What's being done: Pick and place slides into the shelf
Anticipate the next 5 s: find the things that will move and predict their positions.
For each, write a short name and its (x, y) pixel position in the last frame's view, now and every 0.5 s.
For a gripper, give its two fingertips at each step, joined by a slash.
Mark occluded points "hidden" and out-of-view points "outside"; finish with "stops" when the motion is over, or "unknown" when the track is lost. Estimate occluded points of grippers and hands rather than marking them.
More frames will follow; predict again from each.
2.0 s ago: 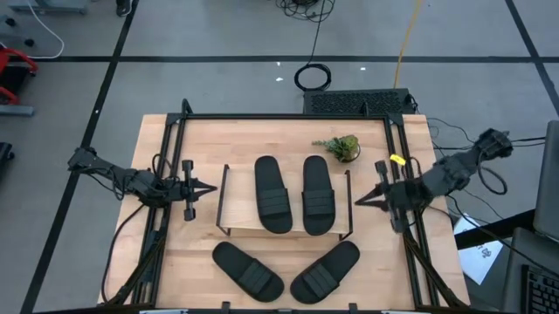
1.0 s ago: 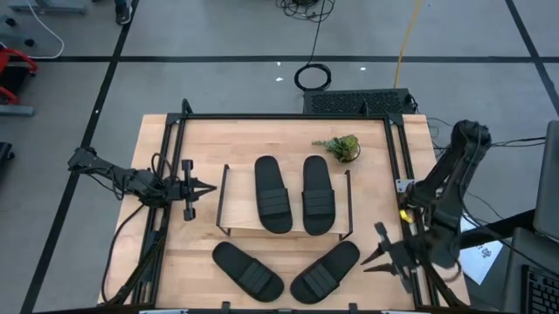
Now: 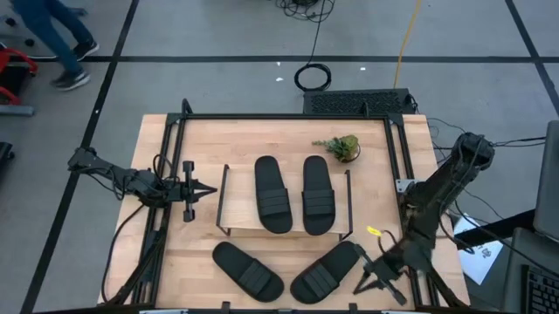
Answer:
robot's right gripper: (354, 296)/(354, 296) (345, 281)/(345, 281) (342, 279)/(342, 277) (340, 276)/(342, 268) (330, 284)/(333, 277) (324, 281)/(327, 273) (323, 281)/(324, 271) (333, 293)/(328, 278) (332, 312)/(330, 296) outside/(313, 301) (310, 312)/(309, 303)

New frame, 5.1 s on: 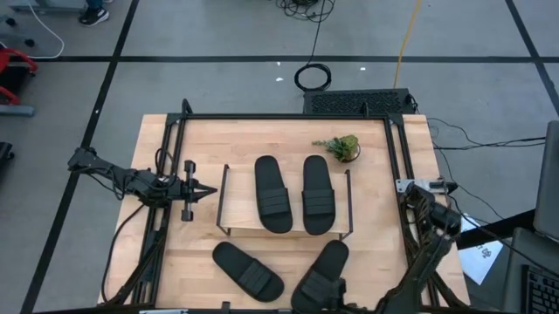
robot's left gripper: (217, 190)/(217, 191) (216, 189)/(216, 189) (218, 197)/(218, 197) (219, 209)/(219, 209) (215, 230)/(215, 230) (223, 263)/(223, 263) (235, 287)/(235, 287) (253, 291)/(253, 296) (254, 288)/(252, 310) (257, 292)/(254, 312) (231, 279)/(233, 299)
robot's right gripper: (313, 312)/(312, 305) (338, 265)/(338, 264) (342, 245)/(342, 245) (343, 252)/(343, 252) (343, 252)/(343, 251) (342, 239)/(342, 239) (342, 239)/(342, 239) (344, 237)/(344, 237) (344, 238)/(344, 238) (345, 243)/(345, 243) (345, 243)/(345, 243)

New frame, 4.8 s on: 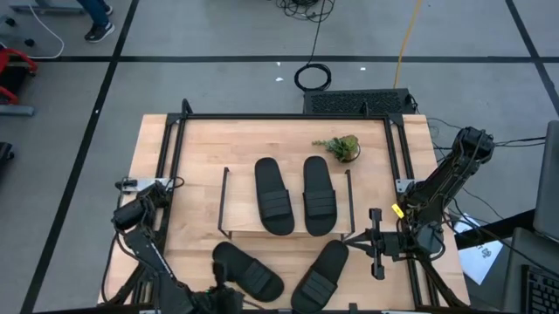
robot's left gripper: (243, 276)/(244, 295) (229, 277)/(233, 300) (219, 270)/(223, 293) (225, 275)/(220, 295) (231, 271)/(225, 295) (239, 271)/(235, 294) (254, 279)/(251, 304) (253, 295)/(253, 297) (249, 299)/(249, 299) (261, 296)/(261, 296) (267, 291)/(267, 291)
robot's right gripper: (345, 243)/(345, 243) (345, 243)/(345, 243) (344, 243)/(344, 243) (344, 243)/(344, 243) (344, 243)/(344, 243) (344, 243)/(344, 243) (344, 243)/(344, 242) (346, 253)/(346, 253) (342, 274)/(342, 274) (310, 287)/(310, 278) (293, 276)/(294, 272)

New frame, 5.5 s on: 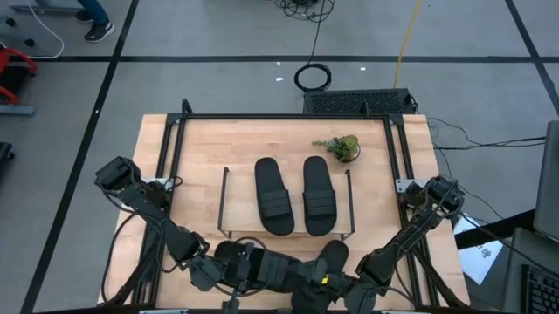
black slide sandal: (259, 267) (259, 265) (259, 263) (261, 265) (271, 263) (283, 279) (290, 297) (289, 287) (283, 282) (270, 279) (266, 271)
robot's left gripper: (272, 285)/(272, 285) (277, 276)/(277, 276) (279, 279)/(279, 279) (277, 282)/(277, 282) (260, 286)/(256, 299) (233, 281)/(230, 297) (238, 245)/(238, 245) (216, 210)/(216, 210) (212, 203)/(212, 204) stops
robot's right gripper: (287, 272)/(287, 266) (283, 270)/(283, 261) (277, 265)/(277, 256) (274, 261)/(274, 261) (286, 259)/(286, 259) (302, 275)/(302, 275) (307, 293)/(307, 293) (305, 282)/(305, 282) (310, 278)/(310, 278) (291, 280)/(291, 280) (284, 277)/(284, 277)

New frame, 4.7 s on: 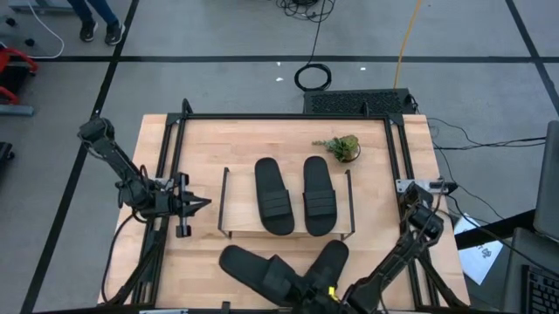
black slide sandal: (263, 276) (267, 269) (270, 262) (270, 255) (268, 254) (266, 258) (266, 259) (266, 259) (265, 258) (263, 254) (261, 250)
black slide sandal: (320, 277) (320, 277) (320, 277) (320, 277) (320, 277) (320, 277) (320, 277) (320, 277) (318, 276) (314, 271) (311, 267)
robot's left gripper: (210, 202)/(210, 202) (208, 205)/(208, 206) (208, 206)/(208, 206) (210, 209)/(210, 209) (211, 209)/(210, 211) (209, 216)/(209, 218) (208, 222)/(208, 224) stops
robot's right gripper: (285, 273)/(285, 273) (288, 274)/(288, 274) (287, 250)/(287, 250) (285, 245)/(285, 245) (283, 264)/(284, 258) (281, 272)/(282, 260) (284, 280)/(282, 271) (283, 277)/(280, 269) (282, 273)/(279, 265) (278, 270)/(275, 262) (269, 259)/(269, 259)

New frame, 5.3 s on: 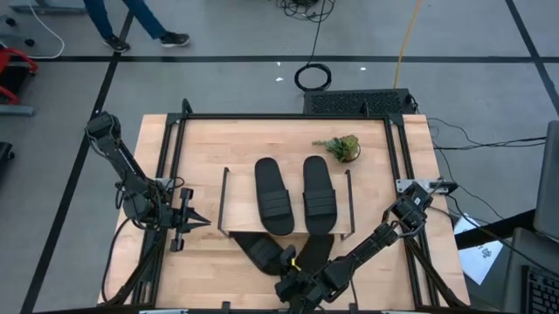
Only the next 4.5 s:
robot's left gripper: (210, 223)/(210, 225) (210, 223)/(210, 225) (210, 223)/(210, 225) (210, 224)/(210, 226) (211, 225)/(210, 226) (210, 225)/(210, 227) (208, 260)/(207, 261) (243, 270)/(242, 271) (278, 283)/(278, 285) (300, 280)/(298, 288)
robot's right gripper: (268, 259)/(268, 259) (273, 270)/(273, 266) (286, 289)/(288, 278) outside (337, 276)/(333, 264) (332, 291)/(332, 283) (328, 297)/(328, 290) (322, 289)/(322, 282) (329, 260)/(332, 254) (338, 258)/(341, 252)

